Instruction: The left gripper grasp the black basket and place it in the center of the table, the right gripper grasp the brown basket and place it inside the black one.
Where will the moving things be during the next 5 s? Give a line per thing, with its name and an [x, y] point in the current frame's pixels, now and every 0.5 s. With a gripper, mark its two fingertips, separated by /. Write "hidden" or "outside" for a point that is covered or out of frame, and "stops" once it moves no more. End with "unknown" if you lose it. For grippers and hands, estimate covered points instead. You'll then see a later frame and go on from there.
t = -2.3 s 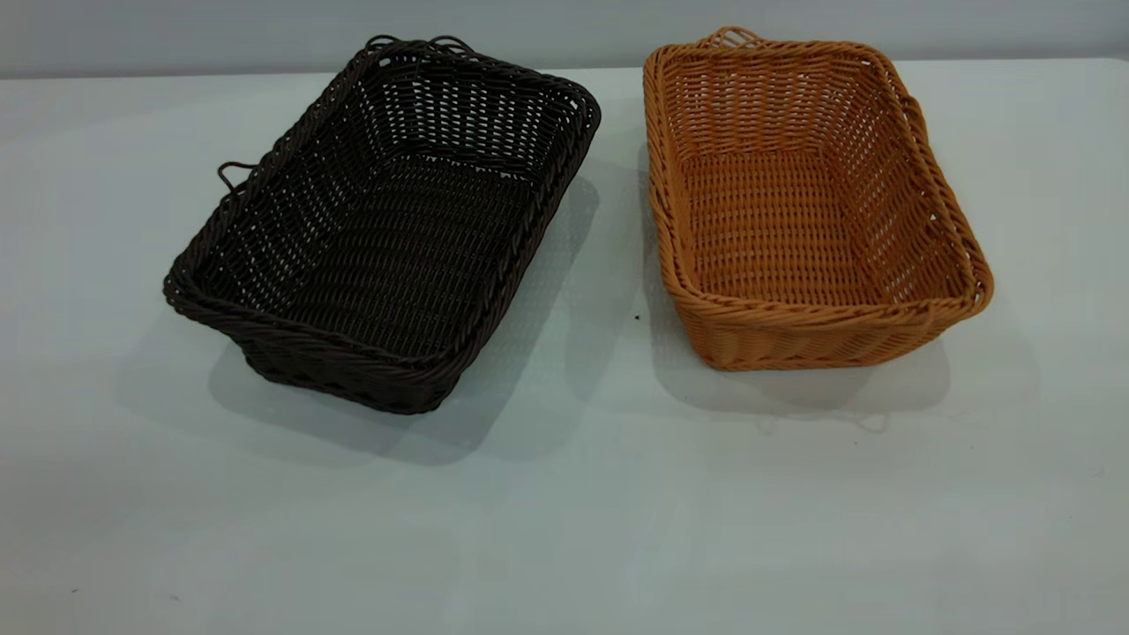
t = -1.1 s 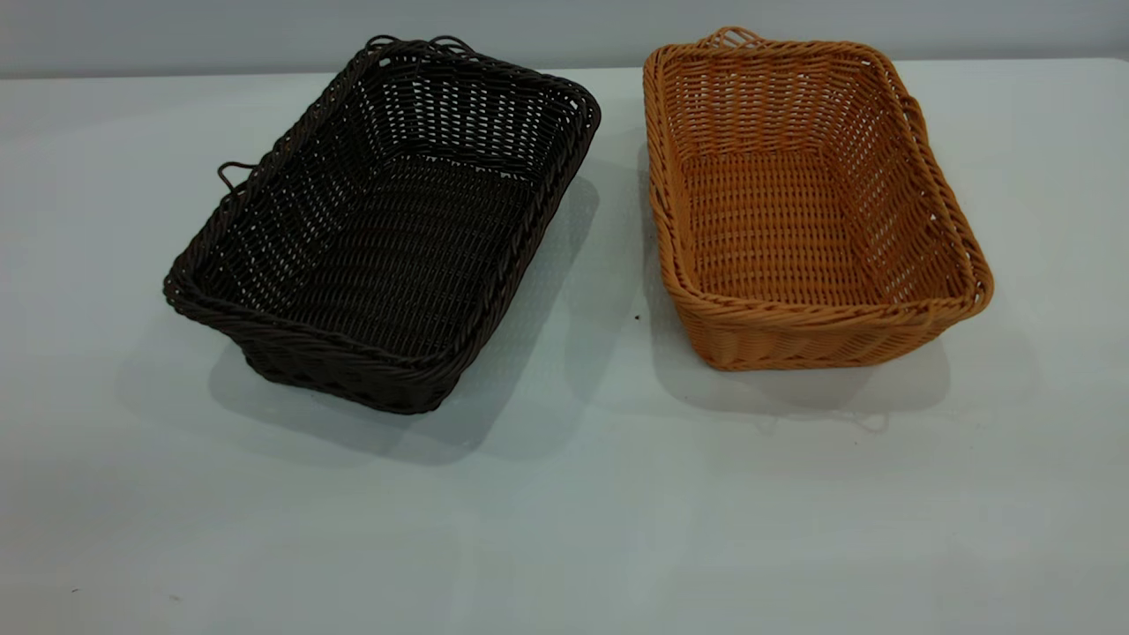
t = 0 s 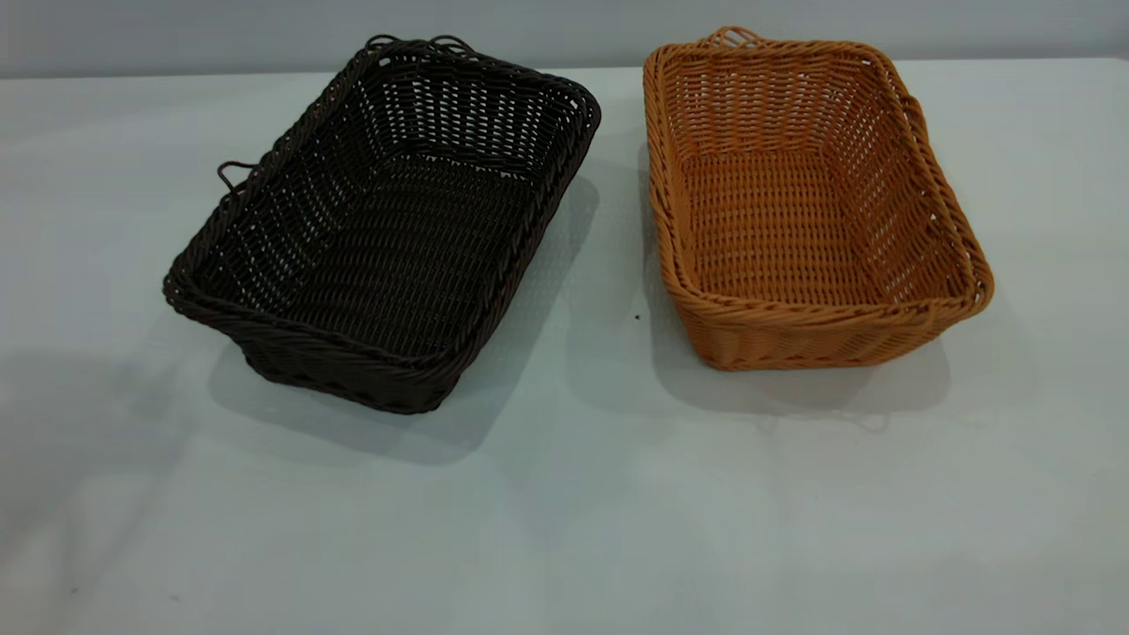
black wicker basket: [386, 226] [386, 226] [386, 226] [381, 216] [378, 185] [385, 119] [382, 133] [445, 206] [548, 291] [577, 317] [577, 319]
brown wicker basket: [806, 205] [806, 205] [806, 205] [806, 205] [805, 204] [803, 201] [867, 113] [925, 33] [941, 8] [935, 1] [819, 28]
robot's left gripper: outside outside [287, 60]/[339, 71] [322, 132]/[358, 143] [341, 70]/[349, 73] outside outside [453, 50]/[458, 58] [674, 129]/[674, 140] [681, 84]/[690, 145] outside
robot's right gripper: outside outside outside outside [893, 274]/[980, 343] [782, 282]/[833, 358] [843, 298]/[849, 307] [1063, 51]/[1067, 61] [1103, 32]/[1106, 42] [1099, 30]/[1103, 40] outside

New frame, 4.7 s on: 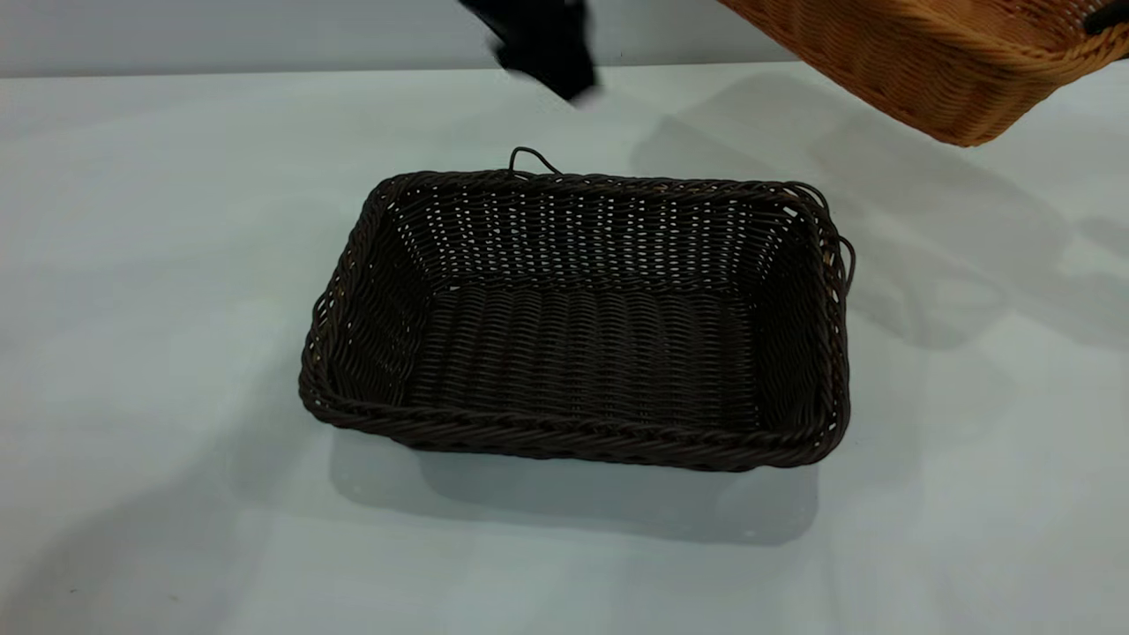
brown wicker basket: [931, 0] [755, 44] [647, 127] [570, 209] [546, 259] [564, 279] stops
robot's left gripper: outside/[654, 49] outside outside outside outside outside outside outside outside outside outside
robot's right gripper: [1095, 26]/[1098, 37] outside [869, 124]/[878, 131] [819, 217]/[829, 223] [781, 276]/[797, 286] [775, 232]/[857, 266] outside outside outside outside outside

